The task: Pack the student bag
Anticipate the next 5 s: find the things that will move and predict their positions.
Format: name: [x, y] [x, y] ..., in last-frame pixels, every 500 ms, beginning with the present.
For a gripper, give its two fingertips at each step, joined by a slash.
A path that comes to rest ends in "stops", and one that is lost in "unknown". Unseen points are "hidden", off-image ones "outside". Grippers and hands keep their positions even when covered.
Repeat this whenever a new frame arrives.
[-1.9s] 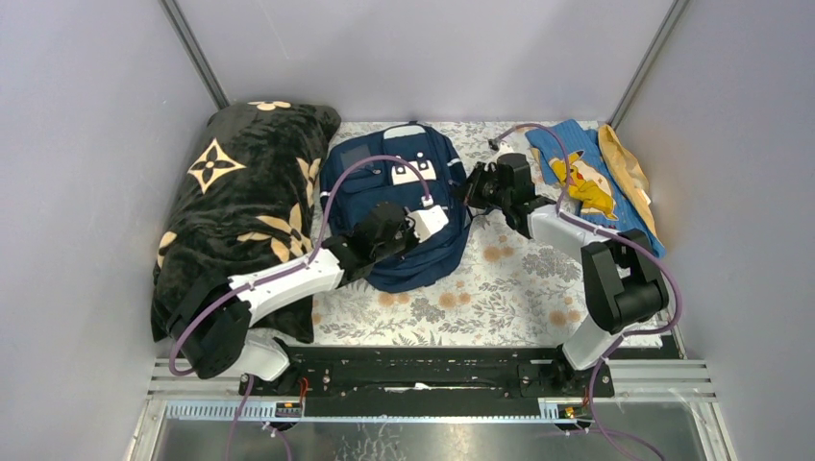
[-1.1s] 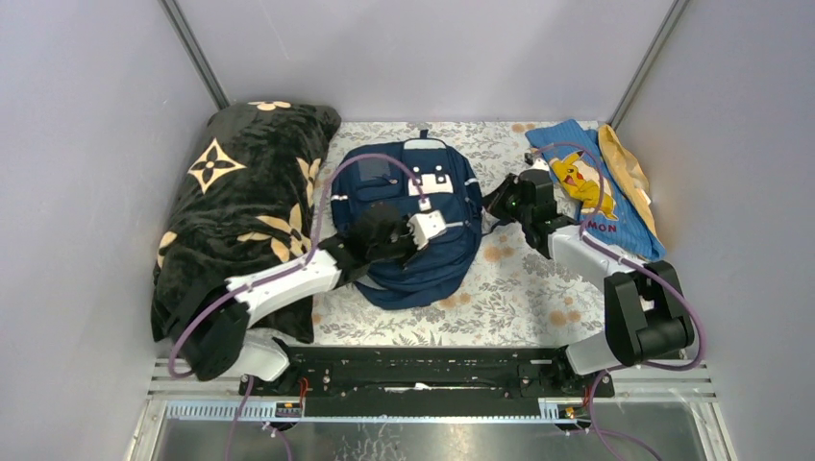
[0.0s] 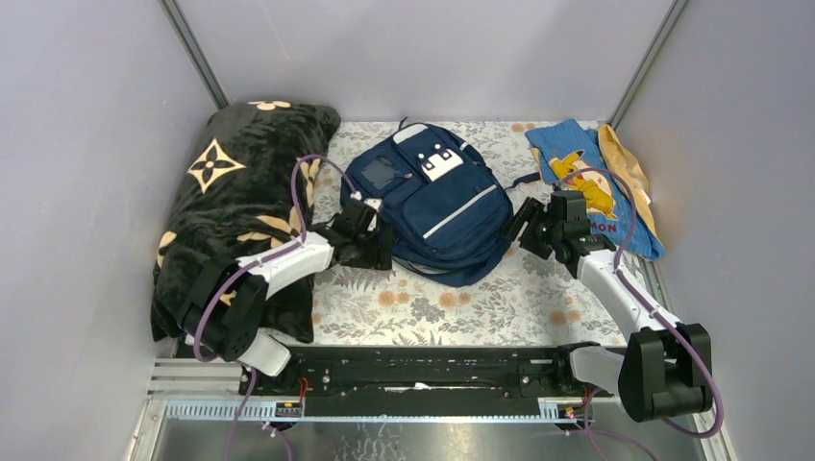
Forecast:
navy blue backpack: [429, 202] [429, 202] [429, 202] [428, 202] [425, 202] [424, 205] [424, 205] [423, 202] [417, 196] stops
robot's left gripper: [364, 261]/[390, 264] [382, 255]/[395, 255] [385, 256]/[385, 256] [403, 270]/[403, 270] [464, 284]/[465, 284] [449, 263]/[464, 281] [434, 262]/[443, 282] [437, 260]/[437, 260] [422, 249]/[422, 249] stops
robot's right gripper: [501, 232]/[521, 243] [497, 231]/[517, 243] [493, 230]/[512, 243] [487, 251]/[488, 252] [481, 249]/[483, 252] [498, 248]/[512, 257] [499, 253]/[515, 263] [489, 259]/[507, 269] [482, 232]/[498, 246] [477, 220]/[482, 225] [477, 198]/[477, 198]

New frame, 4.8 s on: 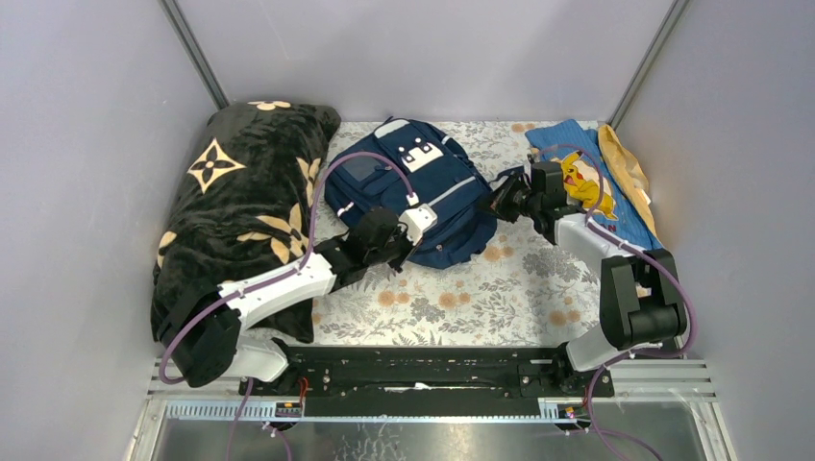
robot's right gripper: [477, 203]/[477, 203] [480, 170]/[480, 170] [481, 204]/[488, 210] [481, 182]/[481, 182] [481, 175]/[497, 186] [451, 247]/[468, 246] [435, 263]/[449, 265] [435, 259]/[444, 261] [437, 258]/[445, 260] [443, 257]/[444, 258] [457, 254]/[457, 254]

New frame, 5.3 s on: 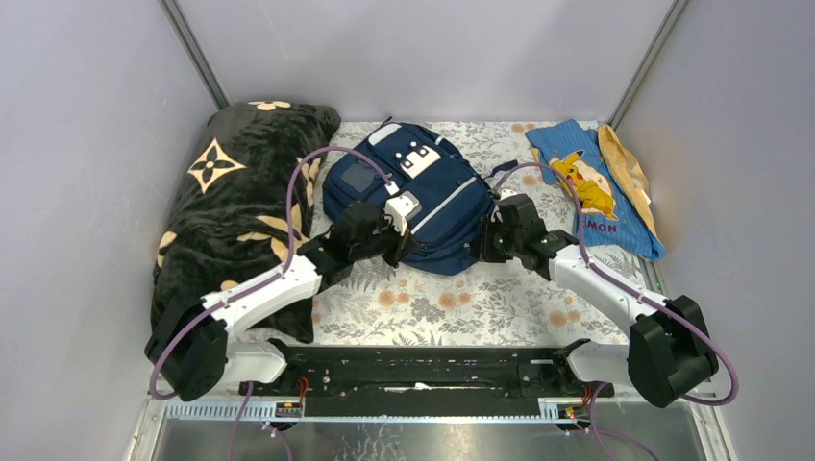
navy blue backpack: [409, 196] [409, 197] [409, 197] [408, 197] [407, 196] [406, 198] [402, 207] [401, 213] [404, 210] [404, 212] [406, 218]
robot's left gripper: [419, 245]/[419, 245] [419, 247]/[425, 254] [439, 253]/[452, 271] [439, 256]/[446, 265] [441, 260]/[444, 264] [433, 260]/[433, 260] [397, 268]/[397, 268] [386, 254]/[405, 274] [439, 246]/[457, 267] [456, 253]/[460, 257] [448, 262]/[448, 262]

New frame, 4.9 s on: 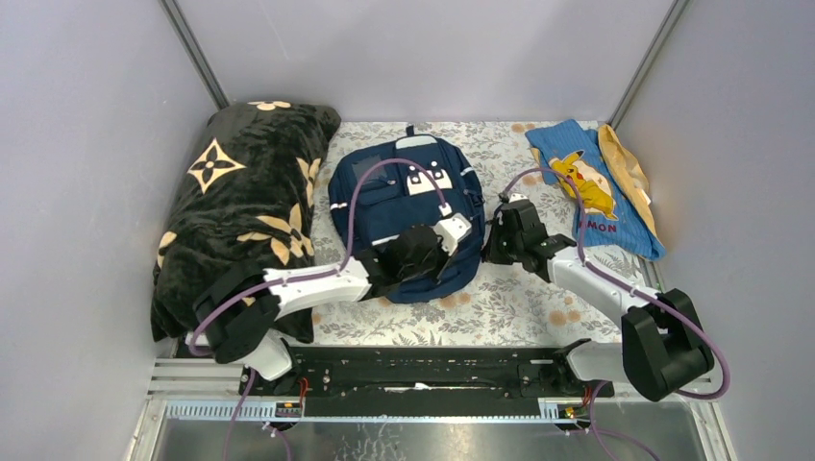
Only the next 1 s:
navy blue backpack: [406, 216] [408, 230] [428, 202]
robot's left gripper: [452, 259]/[452, 259] [431, 282]/[431, 282] [447, 206]/[447, 206]
robot's right gripper: [485, 253]/[485, 253] [487, 243]/[487, 243] [484, 167]/[484, 167]

